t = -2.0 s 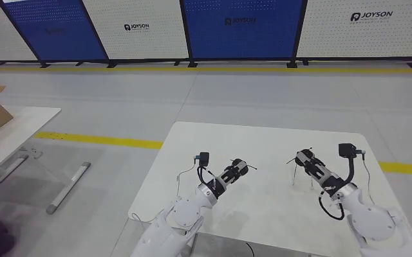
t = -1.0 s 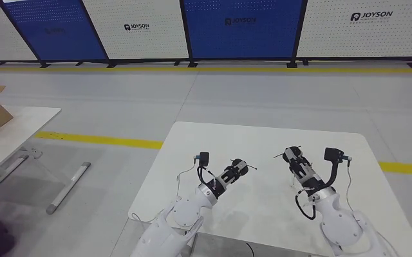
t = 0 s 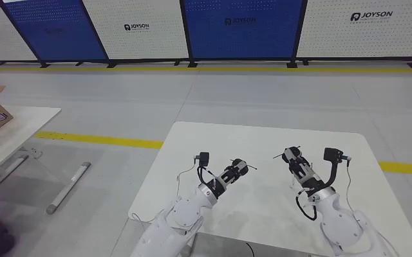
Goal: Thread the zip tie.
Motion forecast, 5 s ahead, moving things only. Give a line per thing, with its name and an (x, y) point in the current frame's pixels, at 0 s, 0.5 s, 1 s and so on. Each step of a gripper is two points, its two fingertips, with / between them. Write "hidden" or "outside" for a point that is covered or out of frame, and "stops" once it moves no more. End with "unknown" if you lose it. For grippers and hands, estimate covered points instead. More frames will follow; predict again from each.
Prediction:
black zip tie: (286, 152) (281, 154) (276, 157) (273, 157) (272, 157) (270, 158) (270, 160) (270, 159) (266, 159) stops
robot's right gripper: (284, 149)/(284, 149) (284, 149)/(284, 149) (281, 151)/(281, 151) (269, 154)/(270, 154) (269, 153)/(270, 153) (270, 152)/(270, 153) (270, 155)/(270, 155) (267, 157)/(267, 157) (264, 155)/(264, 156) stops

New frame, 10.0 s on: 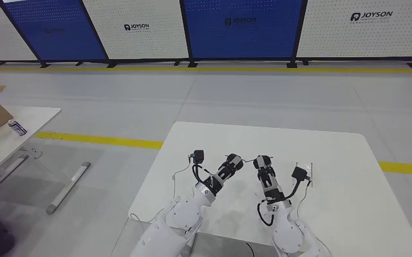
black zip tie: (259, 160) (258, 160) (259, 159) (260, 159) (260, 158) (259, 158) (258, 157) (262, 159) (262, 159) (268, 160) (267, 160)

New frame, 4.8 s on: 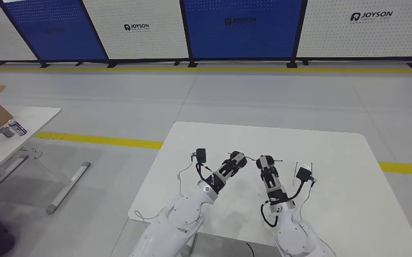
black zip tie: (268, 161) (265, 160) (262, 159) (264, 160) (265, 159) (265, 159) (264, 159) (262, 159) stops

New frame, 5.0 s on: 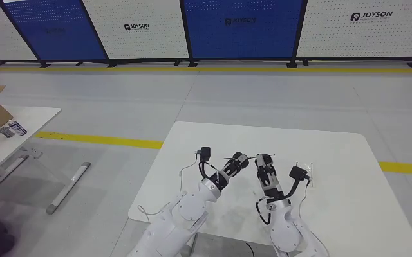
black zip tie: (261, 157) (258, 157) (257, 157) (260, 156) (262, 155) (261, 155) (259, 156) (261, 152) (260, 148) stops
robot's right gripper: (257, 154)/(260, 155) (258, 155)/(258, 155) (256, 155)/(256, 155) (257, 155)/(258, 155) (262, 154)/(262, 154) (261, 154)/(261, 154) (259, 154)/(259, 154) (264, 157)/(282, 161) (269, 155)/(299, 158) (262, 156)/(298, 154) (279, 156)/(317, 158)

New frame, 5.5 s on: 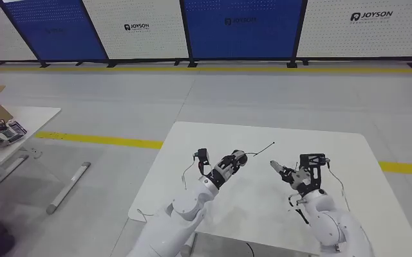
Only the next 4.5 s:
black zip tie: (244, 154) (246, 155) (249, 155) (251, 156) (252, 157) (252, 157) (253, 157) (253, 158) (252, 157) (251, 155)
black zip tie: (264, 149) (266, 150) (269, 151) (270, 152) (272, 153) (271, 154) (272, 154) (272, 156) (268, 158) (262, 160)
robot's left gripper: (244, 150)/(244, 150) (247, 152)/(247, 152) (250, 152)/(250, 152) (251, 153)/(251, 153) (253, 154)/(253, 153) (253, 154)/(253, 154) (252, 154)/(252, 153) (254, 155)/(254, 155) (253, 154)/(253, 153) (254, 152)/(254, 152)
robot's right gripper: (269, 163)/(301, 160) (260, 168)/(290, 161) (253, 165)/(279, 160) (255, 163)/(270, 159) (257, 161)/(269, 159) (261, 160)/(263, 159) (260, 161)/(261, 161) (256, 161)/(264, 159) (260, 160)/(260, 160) (258, 162)/(258, 162)

